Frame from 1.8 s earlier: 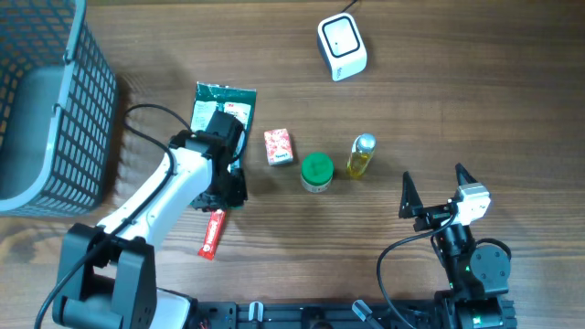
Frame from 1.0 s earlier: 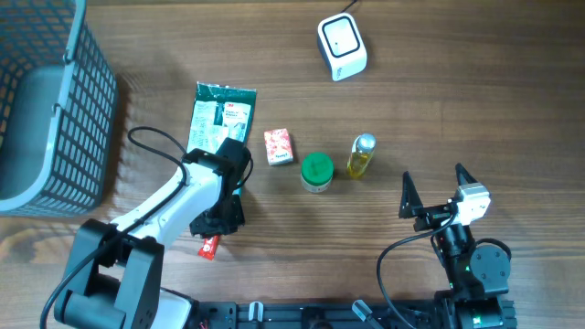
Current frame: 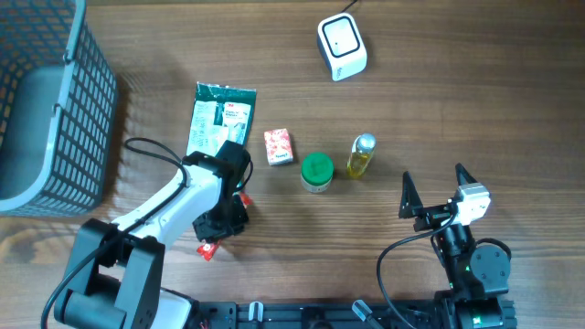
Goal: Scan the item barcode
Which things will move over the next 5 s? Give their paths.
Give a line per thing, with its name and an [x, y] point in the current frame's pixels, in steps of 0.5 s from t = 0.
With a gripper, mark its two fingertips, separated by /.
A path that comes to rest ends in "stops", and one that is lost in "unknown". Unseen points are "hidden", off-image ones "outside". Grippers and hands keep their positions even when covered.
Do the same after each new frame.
red stick sachet: [225, 226] [241, 218] [255, 212] [268, 207] [268, 209] [264, 212] [263, 212] [265, 206] [268, 204] [272, 208] [276, 210]
robot's left gripper: [220, 241]/[232, 236] [240, 225]/[249, 221] [259, 207]/[266, 205] [252, 219]/[262, 219] [257, 224]/[266, 226] [249, 223]/[257, 225] [249, 222]/[254, 223] [251, 217]/[258, 219] [266, 220]/[272, 221] [261, 218]/[271, 220] [266, 223]/[268, 223]

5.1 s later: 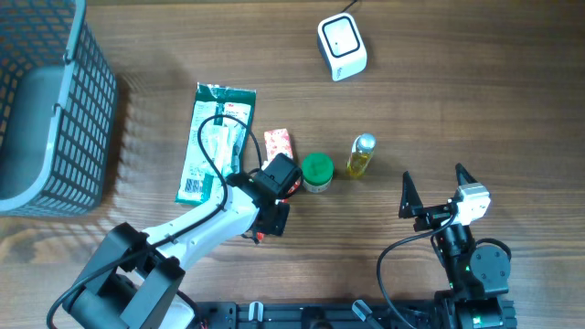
red stick sachet: [277, 210] [269, 196] [270, 197] [272, 190] [275, 177] [278, 164] stops
robot's left gripper: [267, 223]/[267, 223] [259, 181]/[259, 181] [256, 208]/[271, 211] [265, 210]/[265, 210] [263, 185]/[263, 185] [266, 163]/[279, 160] [203, 126]/[226, 117] [127, 133]/[169, 112] stops

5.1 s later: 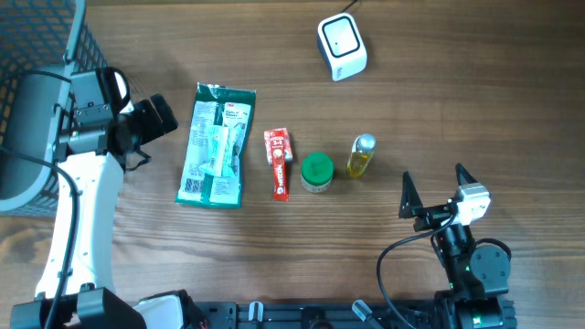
robot's right gripper: [407, 173]/[455, 165] [407, 173]/[455, 165] [402, 179]/[448, 170] [434, 138]/[493, 132] [385, 126]/[425, 134] [383, 114]/[421, 124] [349, 131]/[392, 139] [347, 143]/[385, 150] [352, 147]/[377, 150] [344, 146]/[380, 143] [348, 146]/[374, 141]

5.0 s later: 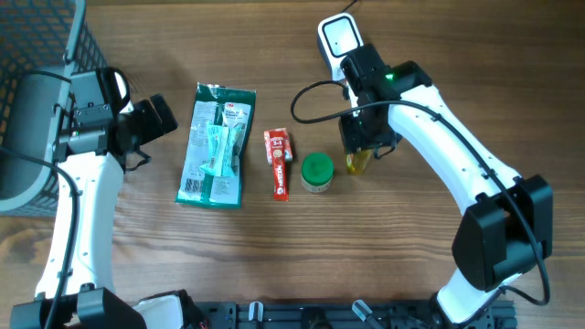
robot's right gripper: [348, 146]/[374, 141] [345, 143]/[380, 141] [350, 150]/[380, 148] [359, 130]/[374, 129] [376, 131]/[376, 131] [371, 136]/[371, 136] [355, 126]/[383, 126] [347, 128]/[380, 132] [345, 146]/[372, 148] [347, 145]/[367, 144] [344, 147]/[372, 143]

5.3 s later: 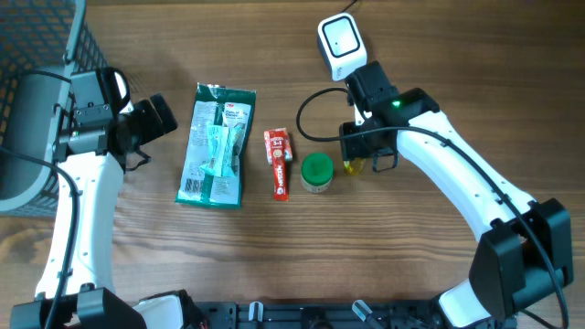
small bottle of yellow liquid: [357, 154] [361, 155] [346, 119] [330, 149] [311, 176] [331, 138] [360, 86] hidden [347, 21] [350, 25] [379, 10]
robot's right gripper: [346, 148]/[371, 145] [349, 147]/[367, 146] [352, 96]/[367, 98] [340, 139]/[347, 139] [325, 161]/[330, 158] [325, 143]/[339, 139] [355, 80]/[375, 74] [352, 25]/[372, 17] [342, 21]/[358, 13] [333, 32]/[345, 23] [351, 15]/[365, 5]

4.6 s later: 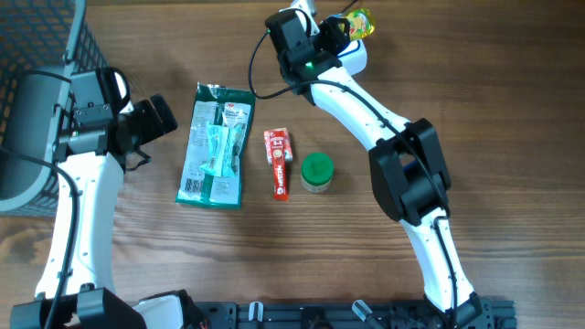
small bottle of yellow liquid: [351, 27] [386, 5] [449, 90] [435, 129] stops
robot's right gripper: [333, 32]/[345, 23] [373, 3]/outside [438, 83]/[458, 83] [412, 118]/[457, 119] [413, 71]/[453, 74] [303, 159]/[346, 153] [293, 158]/[336, 155] [291, 155]/[334, 152] [292, 154]/[332, 152] [293, 155]/[334, 153] [297, 156]/[341, 157]

